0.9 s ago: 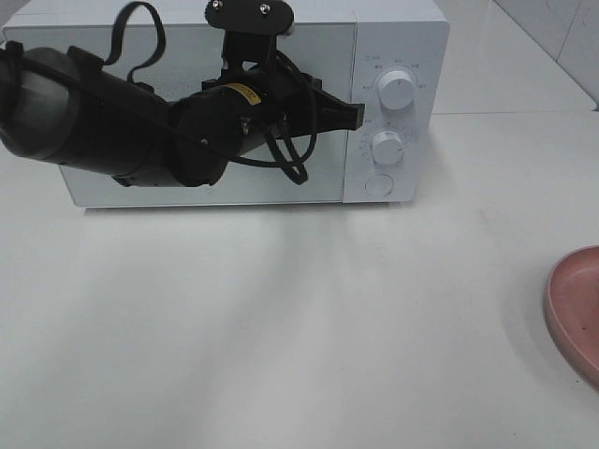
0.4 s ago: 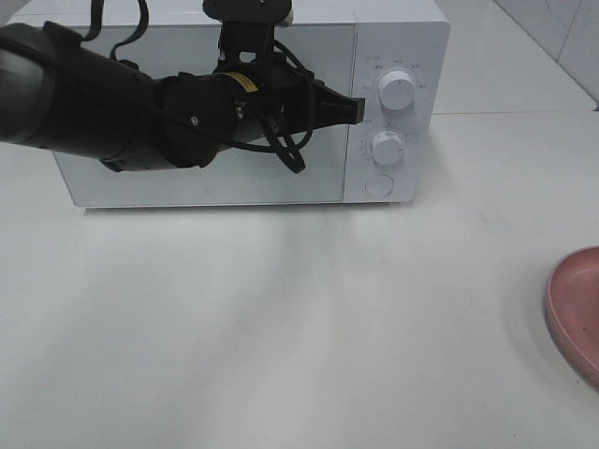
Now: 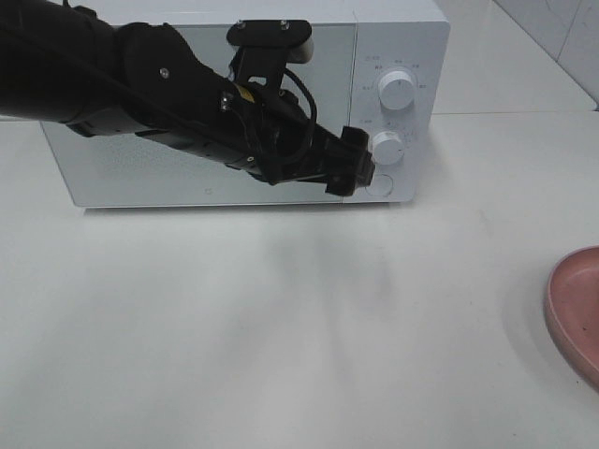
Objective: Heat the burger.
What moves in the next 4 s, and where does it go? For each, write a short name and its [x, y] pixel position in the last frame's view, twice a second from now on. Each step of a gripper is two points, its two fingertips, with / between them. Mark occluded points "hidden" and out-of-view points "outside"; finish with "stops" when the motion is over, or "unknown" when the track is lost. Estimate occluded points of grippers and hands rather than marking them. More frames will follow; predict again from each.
black robot gripper: [369, 180]/[305, 155] [332, 291]/[242, 246] [197, 271]/[109, 239] [95, 254]/[1, 241] outside outside outside outside outside

